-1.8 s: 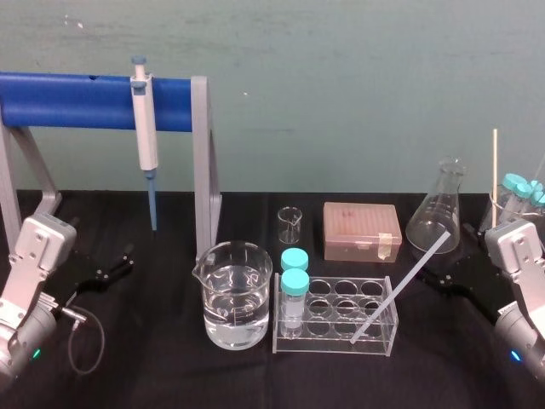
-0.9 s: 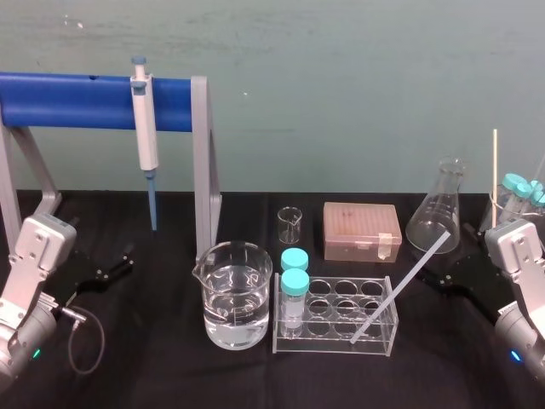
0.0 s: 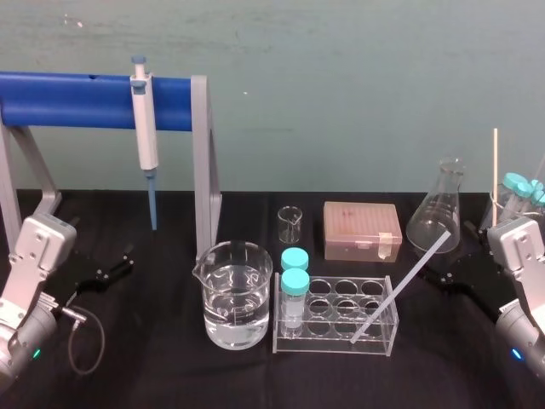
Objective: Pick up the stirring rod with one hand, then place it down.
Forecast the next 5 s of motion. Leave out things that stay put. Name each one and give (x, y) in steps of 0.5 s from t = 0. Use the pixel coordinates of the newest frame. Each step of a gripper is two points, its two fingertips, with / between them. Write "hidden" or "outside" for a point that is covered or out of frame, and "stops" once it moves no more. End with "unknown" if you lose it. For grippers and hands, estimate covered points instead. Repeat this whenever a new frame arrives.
robot's right gripper: (413, 249)/(460, 225) (424, 266)/(471, 243) (445, 292)/(491, 267) (439, 275)/(479, 258) (417, 264)/(453, 258) (386, 261)/(419, 256) (387, 260)/(422, 255) (391, 258)/(416, 254) (401, 258)/(410, 256) (405, 258)/(408, 258) (401, 251)/(404, 251)

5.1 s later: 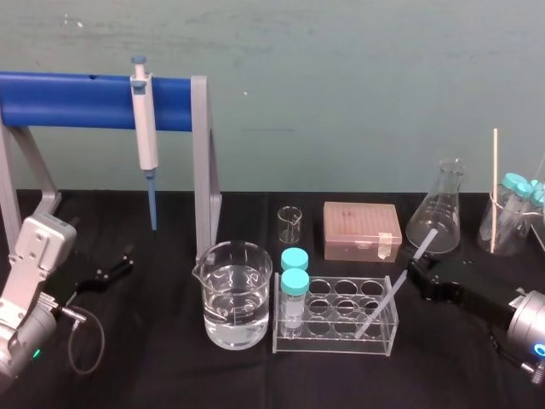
translucent white stirring rod: (398, 285) (394, 275) (398, 235) (392, 204) (390, 192) (391, 194) (393, 198) (395, 202) (396, 204) (396, 205) (395, 210)
robot's right gripper: (396, 254)/(399, 253) (387, 247)/(390, 245) (389, 208)/(393, 205) (383, 165)/(386, 162) (379, 165)/(382, 162) (380, 167)/(383, 164) (382, 171)/(386, 168) (384, 175)/(388, 172) (385, 178)/(388, 175) stops

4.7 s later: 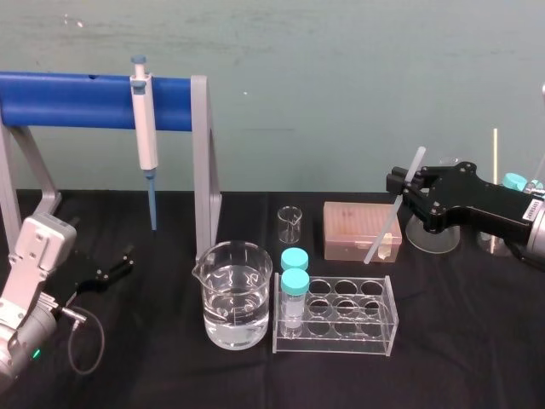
translucent white stirring rod: (396, 205) (395, 213) (396, 224) (404, 248) (399, 258) (392, 264) (386, 271) (384, 276) (382, 282) (381, 284) (373, 284)
robot's right gripper: (385, 179)/(388, 176) (385, 180)/(388, 177) (384, 200)/(387, 196) (392, 224)/(395, 220) (385, 234)/(388, 230) (376, 241)/(379, 237) (370, 249)/(373, 245) (366, 257)/(369, 254) (365, 258)/(368, 255) (364, 260)/(367, 257) (359, 263)/(368, 253)

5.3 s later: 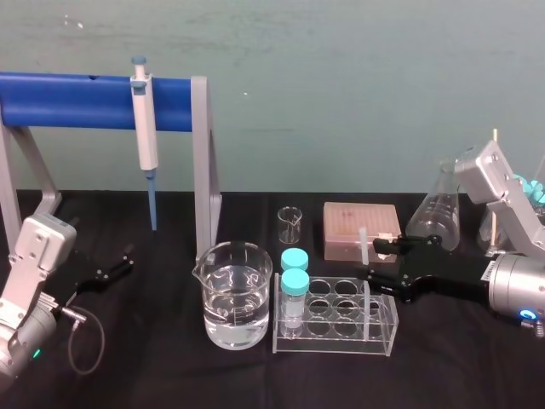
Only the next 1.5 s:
robot's right gripper: (354, 267)/(370, 248) (347, 276)/(377, 240) (348, 271)/(378, 235) (403, 235)/(447, 210)

